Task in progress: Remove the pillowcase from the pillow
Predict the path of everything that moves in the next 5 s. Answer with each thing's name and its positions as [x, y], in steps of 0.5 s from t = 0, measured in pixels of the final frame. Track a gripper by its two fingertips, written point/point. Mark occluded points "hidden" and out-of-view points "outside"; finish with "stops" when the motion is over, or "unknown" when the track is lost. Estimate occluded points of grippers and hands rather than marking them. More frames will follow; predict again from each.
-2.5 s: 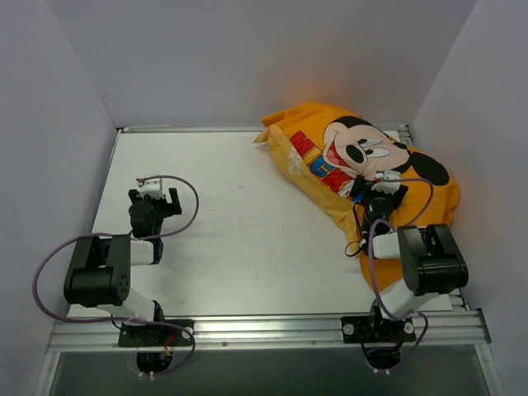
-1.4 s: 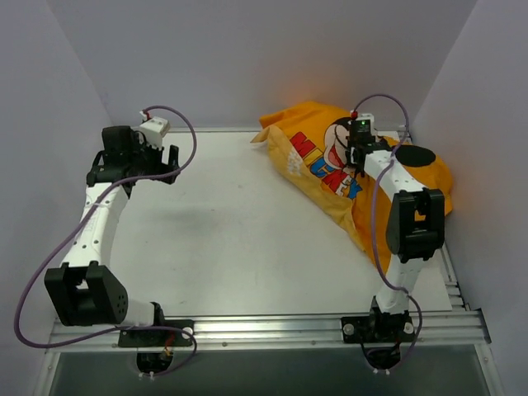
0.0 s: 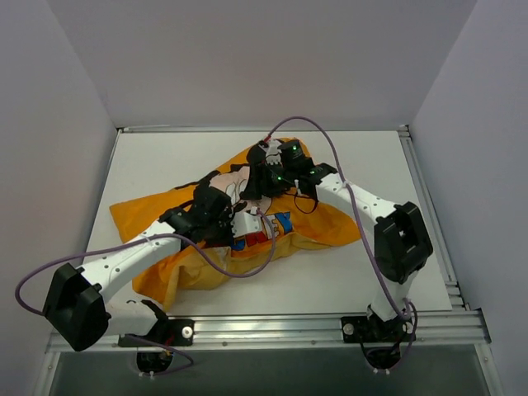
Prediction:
orange Mickey pillowcase: [235, 219] [222, 218] [206, 219] [196, 225] [219, 226] [254, 227] [253, 213] [250, 205] [227, 200] [214, 196] [214, 196]
robot's left gripper: [222, 233]/[222, 234] [215, 199]/[215, 199] [210, 198]/[210, 199] [213, 199]/[214, 199] [190, 176]/[206, 190] [170, 108]/[194, 115] [187, 183]/[210, 198] [197, 174]/[206, 180] [156, 172]/[160, 174] [255, 159]/[273, 185] [271, 197]/[280, 212]
robot's right gripper: [243, 195]/[255, 193] [281, 194]/[306, 180] [284, 215]/[302, 188] [253, 190]/[254, 187] [245, 224]/[245, 223] [267, 176]/[267, 176] [289, 146]/[310, 152] [333, 165]/[360, 168] [297, 212]/[298, 212] [285, 217]/[286, 217] [291, 219]/[292, 219]

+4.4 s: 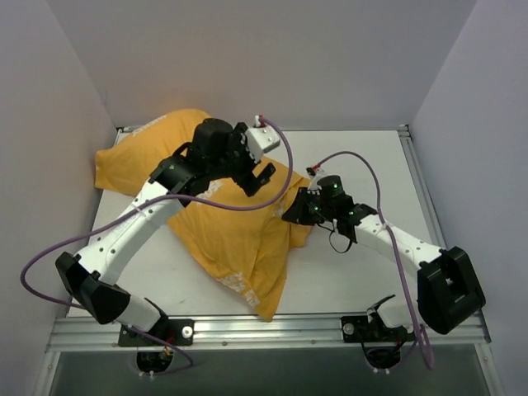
orange Mickey pillowcase: [214, 196] [214, 196] [214, 195] [212, 187] [211, 186] [212, 187] [225, 190] [216, 189] [216, 189] [214, 186] [205, 188]
white pillow: hidden hidden hidden [224, 188] [224, 188] [225, 188] [237, 191] [228, 191] [228, 191] [225, 188] [216, 186]
robot's left gripper: [249, 154]/[267, 180] [273, 198]/[283, 215] [263, 196]/[263, 196] [223, 176]/[223, 176] [240, 191]/[240, 191] [240, 191]/[240, 191] [242, 188]/[246, 194] [303, 177]/[305, 206] [292, 203]/[291, 228] [280, 212]/[280, 212] [273, 191]/[273, 191]
robot's right gripper: [283, 217]/[284, 217] [290, 219]/[292, 220] [300, 220]/[300, 220] [327, 236]/[327, 236] [314, 194]/[333, 199] [312, 219]/[317, 220] [320, 224]/[320, 224] [306, 219]/[306, 219] [306, 220]/[306, 220] [322, 209]/[322, 209] [315, 205]/[315, 205]

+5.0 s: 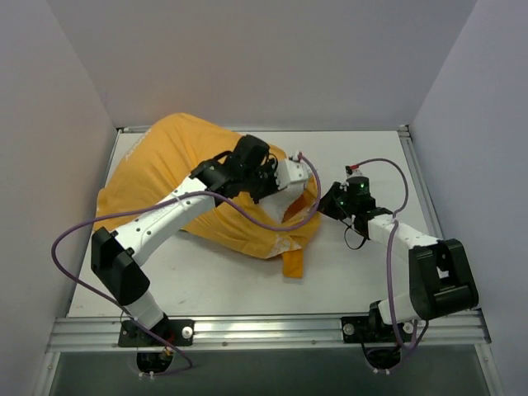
orange Mickey pillowcase: [205, 188] [205, 182] [202, 179] [198, 172] [190, 167] [178, 171] [181, 179] [183, 182] [183, 180] [183, 178] [179, 174]
white pillow: [216, 186] [218, 179] [215, 173] [213, 161] [208, 155] [198, 155] [203, 165] [206, 169] [206, 168] [209, 169] [210, 169]
robot's left gripper: [273, 191]/[273, 191] [278, 161]/[278, 162] [279, 150]/[279, 150] [270, 114]/[270, 114] [257, 104]/[257, 104] [239, 105]/[239, 105] [260, 128]/[260, 128] [263, 129]/[263, 129] [266, 134]/[267, 135] [258, 127]/[280, 143] [223, 176]/[240, 197]
robot's right gripper: [315, 206]/[315, 206] [314, 178]/[332, 178] [276, 236]/[285, 233] [254, 241]/[254, 241] [272, 238]/[272, 238] [264, 248]/[278, 245] [259, 181]/[284, 172] [255, 180]/[279, 180] [253, 177]/[255, 177] [259, 188]/[260, 188] [260, 188]/[261, 188]

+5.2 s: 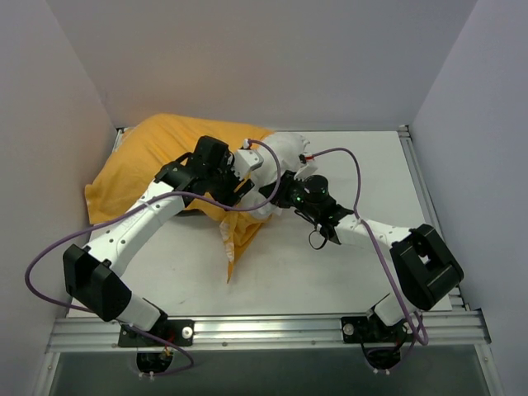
orange Mickey pillowcase: [177, 172] [181, 172] [208, 181] [206, 185] [205, 187] [200, 190] [185, 206] [172, 215] [168, 211] [171, 210] [180, 209]
white pillow: [210, 169] [216, 169] [251, 175] [254, 189] [252, 207] [252, 210] [241, 210] [233, 213] [228, 207] [230, 203] [242, 202]
robot's left gripper: [225, 184]/[239, 202] [223, 191]/[223, 191] [193, 186]/[193, 186] [180, 183]/[197, 202] [263, 154]/[276, 177] [280, 171]/[280, 171] [211, 146]/[211, 146] [172, 138]/[194, 151] [117, 198]/[143, 214] [92, 259]/[121, 268] [102, 257]/[102, 257]
robot's right gripper: [260, 189]/[261, 189] [270, 186]/[271, 186] [303, 187]/[304, 187] [296, 222]/[297, 222] [295, 252]/[296, 253] [297, 256]/[298, 256] [304, 251]/[305, 251] [298, 248]/[299, 248] [299, 218]/[301, 218] [299, 219]/[300, 220] [317, 209]/[318, 210]

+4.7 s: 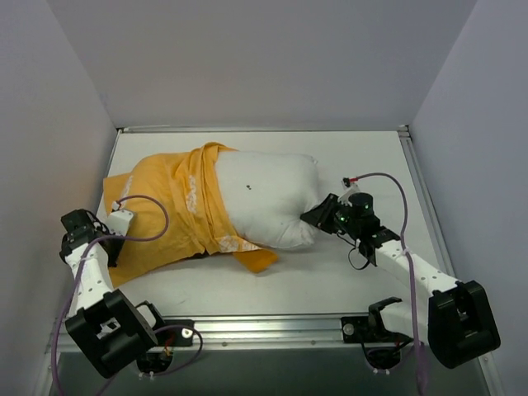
orange Mickey pillowcase: [172, 210] [186, 208] [194, 206] [210, 197] [200, 197] [198, 206] [197, 206] [196, 204] [175, 199] [151, 186] [141, 173]
white pillow: [231, 203] [252, 201] [270, 203] [294, 196] [311, 195] [305, 194] [304, 194] [303, 191] [306, 194] [303, 193] [311, 200]
robot's left gripper: [113, 260]/[114, 260] [66, 232]/[66, 232] [62, 202]/[62, 202] [63, 183]/[64, 183] [32, 157]/[35, 157] [137, 161]/[158, 181] [178, 231]/[187, 255] [174, 232]/[174, 232] [102, 184]/[102, 184] [69, 143]/[69, 143] [39, 97]/[39, 97]
robot's right gripper: [303, 216]/[304, 216] [343, 205]/[344, 206] [361, 210]/[361, 211] [388, 198]/[388, 199] [408, 183]/[409, 185] [404, 178]/[405, 179] [402, 180]/[403, 181] [405, 181]/[406, 182] [398, 187]/[399, 188] [401, 187]/[402, 188] [422, 185]/[423, 186]

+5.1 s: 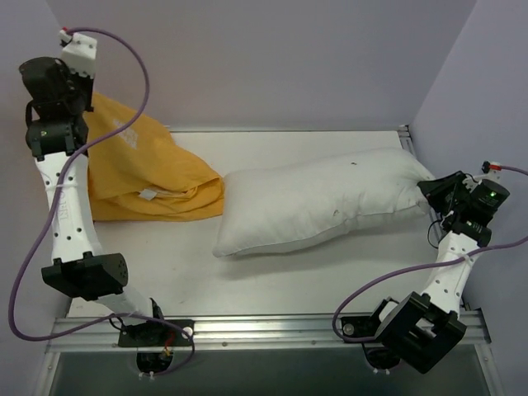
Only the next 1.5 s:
orange Mickey pillowcase: [140, 170] [150, 163] [166, 193] [162, 193]
white pillow: [315, 202] [312, 202] [309, 206] [318, 216]
robot's left gripper: [74, 85]/[74, 85] [93, 96]/[93, 96] [112, 162]/[142, 171] [107, 187]/[140, 195]
robot's right gripper: [421, 183]/[422, 184] [414, 182]/[415, 183] [405, 174]/[425, 192] [400, 178]/[427, 193]

